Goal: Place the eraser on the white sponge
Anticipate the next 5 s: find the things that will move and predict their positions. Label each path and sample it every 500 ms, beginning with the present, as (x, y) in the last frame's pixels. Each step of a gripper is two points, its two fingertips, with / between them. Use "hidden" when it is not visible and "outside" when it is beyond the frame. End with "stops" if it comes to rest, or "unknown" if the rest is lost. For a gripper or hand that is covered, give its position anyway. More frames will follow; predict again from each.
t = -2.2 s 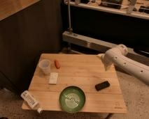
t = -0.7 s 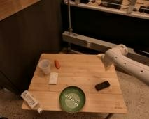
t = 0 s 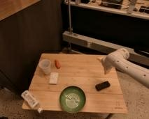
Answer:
robot's right gripper: (105, 71)/(97, 58) (105, 75)/(97, 62) (105, 78)/(97, 64) (103, 80)/(95, 66) (103, 81)/(95, 67) (103, 82)/(94, 68) (102, 82)/(93, 69) (101, 81)/(92, 68) (100, 79)/(90, 66) (100, 79)/(90, 66) (106, 82)/(97, 67)

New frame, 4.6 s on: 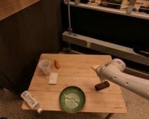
robot's right gripper: (101, 79)/(91, 66) (106, 83)/(98, 68) (108, 86)/(100, 72) (107, 87)/(100, 73) (107, 87)/(99, 74) (106, 87)/(99, 73) (106, 87)/(99, 73) (108, 88)/(100, 75) (107, 89)/(99, 76) (107, 88)/(98, 76) (107, 88)/(98, 75)

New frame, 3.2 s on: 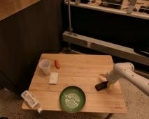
black eraser: (102, 86) (102, 85) (102, 85) (102, 85) (101, 85) (101, 85) (101, 84) (100, 84) stops
robot's right gripper: (107, 88)/(99, 74) (107, 88)/(100, 75) (107, 89)/(98, 76) (107, 88)/(98, 75) (107, 88)/(97, 75) (106, 87)/(97, 75) (106, 87)/(96, 75) (105, 90)/(95, 78) (104, 89)/(96, 79) (104, 88)/(97, 79) (104, 88)/(97, 79)

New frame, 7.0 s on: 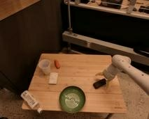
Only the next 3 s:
black eraser: (100, 84) (99, 84) (99, 84) (99, 84) (98, 83) (93, 79) (87, 78)
robot's right gripper: (105, 87)/(96, 75) (105, 87)/(97, 77) (101, 84)/(98, 81) (100, 83)/(99, 82) (100, 82)/(99, 81) (97, 77)/(96, 76) (85, 74)/(84, 73)

